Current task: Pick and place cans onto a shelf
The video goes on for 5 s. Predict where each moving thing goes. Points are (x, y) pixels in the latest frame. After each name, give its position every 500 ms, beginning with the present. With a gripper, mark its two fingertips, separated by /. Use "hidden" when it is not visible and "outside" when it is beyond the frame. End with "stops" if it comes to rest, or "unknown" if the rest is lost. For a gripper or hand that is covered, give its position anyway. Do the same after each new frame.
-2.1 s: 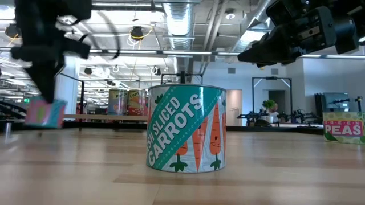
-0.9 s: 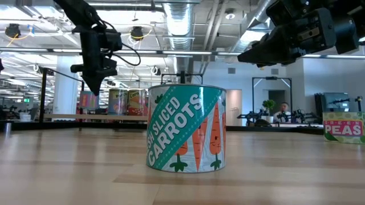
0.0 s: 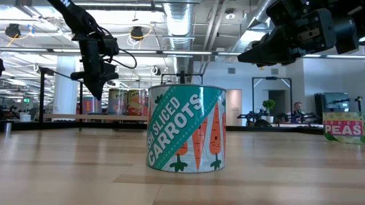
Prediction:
robot's left gripper: (98, 99)/(98, 99) (99, 100)/(100, 100) (103, 94)/(105, 94) (111, 74)/(111, 74) (120, 46)/(120, 46) (118, 38)/(118, 38) (117, 50)/(117, 50) (121, 46)/(121, 46) stops
robot's right gripper: (239, 56)/(239, 57) (239, 56)/(239, 57) (239, 56)/(239, 57) (239, 56)/(239, 56) (238, 57)/(238, 58) (244, 49)/(241, 51) (324, 24)/(306, 40) outside outside outside outside

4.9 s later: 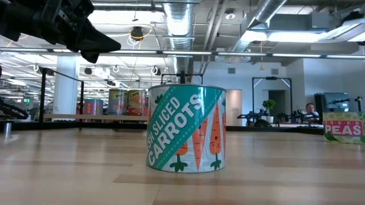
red and yellow corn can: hidden (212, 78) (144, 102) (139, 110) (139, 112) (139, 112) (139, 112) (135, 98) (130, 86) (128, 94) (130, 97)
robot's left gripper: (120, 47)/(120, 47) (120, 47)/(120, 47) (117, 61)/(117, 61) (117, 60)/(117, 60) (117, 59)/(117, 59) (122, 62)/(122, 62) (138, 80)/(136, 81) (140, 93)/(139, 93) (134, 65)/(134, 65) (134, 80)/(134, 80) (136, 83)/(136, 83)
robot's right gripper: outside (199, 55)/(199, 55) (152, 86)/(152, 86) (146, 87)/(145, 87) (161, 54)/(160, 54) (180, 52)/(180, 52) (212, 51)/(212, 51) (213, 47)/(213, 47) stops

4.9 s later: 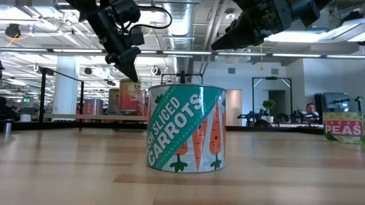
green peas can: (345, 128) (345, 128) (345, 128) (345, 128) (350, 128) (347, 124) (310, 108) (273, 92) (233, 76) (182, 62) (157, 66)
robot's left gripper: (136, 81)/(136, 81) (137, 83)/(137, 83) (137, 80)/(138, 80) (137, 60)/(137, 59) (134, 37)/(132, 34) (130, 40)/(127, 37) (130, 41)/(127, 37) (130, 40)/(127, 37) (130, 40)/(127, 36) (132, 39)/(132, 39) (127, 47)/(127, 47)
robot's right gripper: (213, 45)/(212, 46) (213, 44)/(213, 44) (213, 44)/(213, 44) (218, 51)/(217, 51) (310, 112)/(307, 112) (349, 115)/(347, 109) (362, 123)/(362, 117) (322, 111)/(322, 111) (230, 49)/(230, 50) (171, 38)/(171, 38) (159, 49)/(159, 49)

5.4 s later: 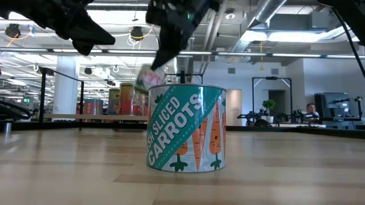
green peas can: (149, 80) (143, 113) (144, 122) (144, 122) (144, 122) (144, 122) (144, 122) (144, 122) (141, 116) (155, 65) (158, 76)
robot's left gripper: (115, 42)/(115, 42) (115, 56)/(115, 56) (115, 61)/(115, 61) (118, 60)/(118, 60) (123, 64)/(123, 64) (139, 79)/(139, 77) (148, 90)/(148, 90) (146, 111)/(145, 113) (145, 107)/(145, 107) (161, 46)/(161, 46) (163, 71)/(163, 71)
robot's right gripper: (151, 67)/(151, 67) (152, 103)/(152, 103) (145, 95)/(146, 95) (181, 81)/(181, 81) (212, 54)/(212, 54) (236, 50)/(236, 51) (226, 73)/(226, 73) (224, 80)/(224, 80) stops

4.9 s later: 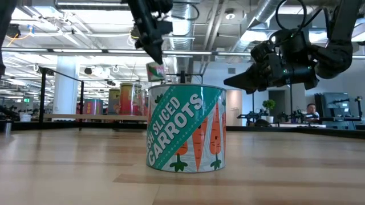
green peas can: (156, 72) (163, 89) hidden hidden hidden hidden hidden hidden hidden hidden hidden
robot's left gripper: (160, 64)/(160, 64) (168, 82)/(168, 82) (168, 93)/(168, 93) (167, 98)/(167, 98) (167, 101)/(167, 101) (165, 101)/(166, 101) (164, 99)/(166, 99) (172, 72)/(172, 72) (181, 52)/(181, 52) (163, 59)/(163, 59) (140, 55)/(140, 55)
robot's right gripper: (225, 81)/(224, 81) (225, 82)/(225, 82) (225, 83)/(225, 83) (225, 83)/(225, 83) (225, 83)/(225, 83) (225, 83)/(225, 83) (225, 83)/(225, 83) (225, 83)/(225, 83) (225, 83)/(225, 84) (225, 82)/(224, 82) (215, 70)/(214, 71)

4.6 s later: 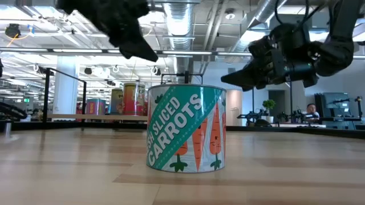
sliced carrots can: (186, 128) (186, 128) (186, 128) (186, 128) (177, 101) (172, 115) (170, 121) (168, 122) (167, 123) (167, 123) (163, 120)
robot's left gripper: (157, 60)/(157, 60) (141, 52)/(141, 52) (141, 53)/(141, 53) (141, 53)/(141, 53) (140, 55)/(140, 55) (140, 55)/(140, 55) (139, 57)/(139, 57) (139, 58)/(139, 58) (153, 58)/(153, 58) (164, 85)/(163, 84) (172, 111)/(171, 113)
robot's right gripper: (222, 78)/(222, 78) (222, 70)/(217, 72) (244, 19)/(219, 30) (235, 94)/(207, 91) (191, 82)/(189, 82) (173, 111)/(172, 111) (165, 114)/(163, 113) (191, 76)/(189, 76) (221, 61)/(221, 61) (228, 64)/(228, 64) (228, 64)/(228, 65)

